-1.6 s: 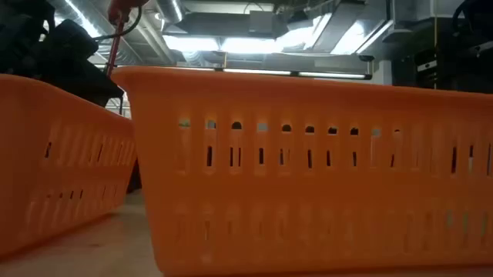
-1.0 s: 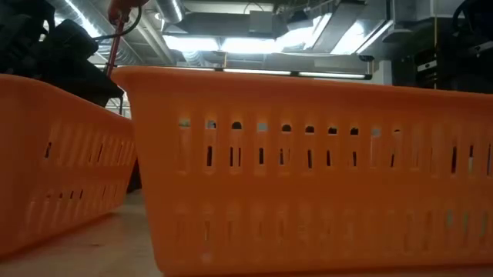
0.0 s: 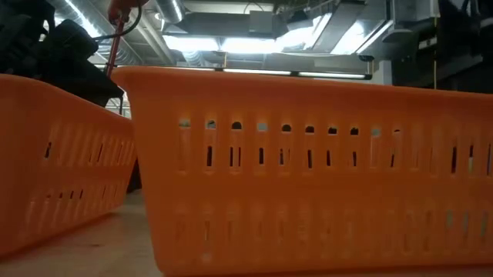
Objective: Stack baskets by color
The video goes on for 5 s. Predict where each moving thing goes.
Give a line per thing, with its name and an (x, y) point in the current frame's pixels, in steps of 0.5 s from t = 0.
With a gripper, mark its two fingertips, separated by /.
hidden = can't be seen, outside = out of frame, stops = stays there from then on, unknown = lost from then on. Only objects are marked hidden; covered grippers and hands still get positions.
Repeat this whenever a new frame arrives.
robot's left gripper: (121, 91)/(116, 85) (129, 92)/(126, 87) (141, 72)/(141, 70) (141, 72)/(141, 70) (141, 73)/(140, 71) (141, 75)/(140, 73) (141, 75)/(140, 73) (141, 76)/(140, 74) (141, 78)/(140, 77) stops
robot's right gripper: outside outside (381, 25)/(378, 38) (380, 91)/(381, 95) (470, 90)/(467, 102) outside outside outside outside (406, 92)/(406, 92) (281, 55)/(281, 55)

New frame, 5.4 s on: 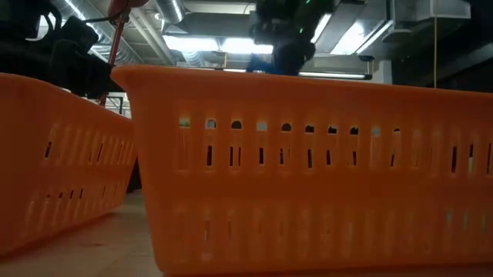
blue slotted basket: (274, 103) (277, 138) (276, 144) (276, 159) stops
blue slotted basket: hidden hidden hidden hidden hidden hidden hidden hidden hidden (257, 62) (268, 87)
robot's right gripper: (270, 96)/(270, 96) (264, 125)/(264, 125) (269, 125)/(269, 125) (272, 125)/(269, 126) (365, 65)/(363, 78) outside outside outside outside (289, 63)/(289, 63) (281, 102)/(281, 102)

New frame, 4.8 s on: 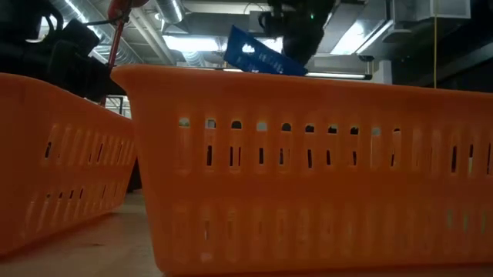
blue slotted basket: (264, 66) (274, 119) (273, 131) (273, 133) (273, 135) (273, 136) (273, 138) hidden hidden hidden hidden
robot's left gripper: (139, 91)/(137, 89) (138, 92)/(137, 91) (138, 92)/(137, 91) (138, 94)/(137, 93) (137, 96)/(136, 95) (137, 97)/(136, 96) (137, 98)/(135, 98) (137, 99)/(135, 98) (136, 99)/(135, 98) (144, 52)/(142, 48) (78, 72)/(72, 67)
robot's right gripper: (281, 85)/(281, 85) (284, 130)/(284, 130) (295, 135)/(294, 135) (289, 134)/(288, 134) (280, 108)/(278, 110) (272, 103)/(272, 96) (272, 129)/(272, 122) (313, 106)/(312, 102) (395, 120)/(382, 120) (480, 131)/(459, 136) outside

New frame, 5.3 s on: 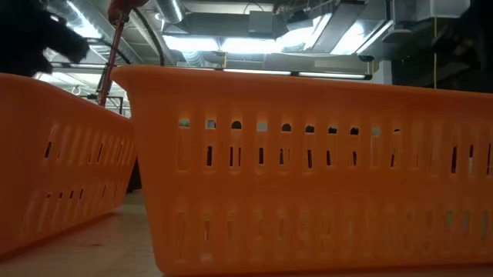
black slotted basket: (150, 165) (125, 100) (157, 103) (154, 108) (154, 108) (154, 108) (191, 105) (339, 92) hidden hidden hidden
robot's left gripper: outside (66, 169)/(64, 170) (142, 125)/(141, 122) (75, 95)/(68, 94) (78, 94)/(72, 94) (83, 94)/(78, 94) (90, 93)/(86, 94) (95, 92)/(91, 93) (101, 91)/(97, 92) (104, 91)/(100, 92) (109, 92)/(106, 93)
robot's right gripper: outside outside outside/(489, 32) (402, 75)/(382, 85) (341, 125)/(325, 128) (332, 169)/(319, 166) (336, 172)/(336, 172) (409, 82)/(408, 82) (439, 106)/(439, 106) (411, 129)/(411, 129) (409, 137)/(407, 137)

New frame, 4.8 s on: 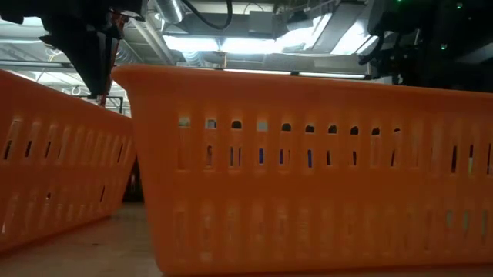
robot's left gripper: (106, 91)/(102, 92) (111, 92)/(107, 93) (87, 94)/(82, 92) (53, 170)/(44, 172) (134, 128)/(129, 129) (85, 80)/(80, 80) (72, 102)/(68, 103) (72, 108)/(69, 109) (74, 107)/(71, 108) (79, 106)/(75, 107) (79, 106)/(76, 107)
robot's right gripper: (407, 137)/(407, 137) (410, 138)/(403, 136) (438, 87)/(426, 103) outside/(484, 92) (458, 76)/(439, 93) (438, 137)/(408, 140) (425, 193)/(399, 188) (407, 153)/(406, 153) (409, 101)/(409, 101) (408, 151)/(408, 151) (411, 162)/(411, 162)

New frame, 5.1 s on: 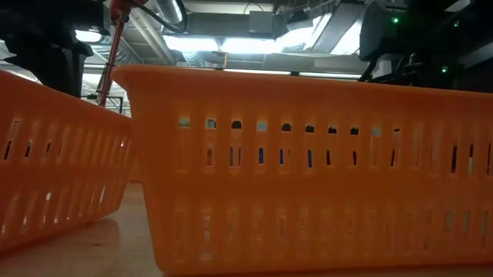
orange slotted basket: (49, 160) (49, 160) (49, 160) (49, 160) (49, 160) (49, 160) (49, 160) (49, 160) (54, 135) (97, 126) (141, 117)
robot's left gripper: (79, 106)/(76, 107) (79, 106)/(76, 107) (79, 106)/(76, 107) (125, 74)/(123, 71) (67, 104)/(57, 97) (60, 88)/(47, 81) (58, 108)/(25, 93) (49, 147)/(14, 141) (30, 202)/outside (49, 125)/(49, 125) (137, 104)/(137, 104)
robot's right gripper: (411, 162)/(411, 162) (414, 161)/(411, 160) (417, 143)/(408, 143) outside outside outside outside outside outside outside outside

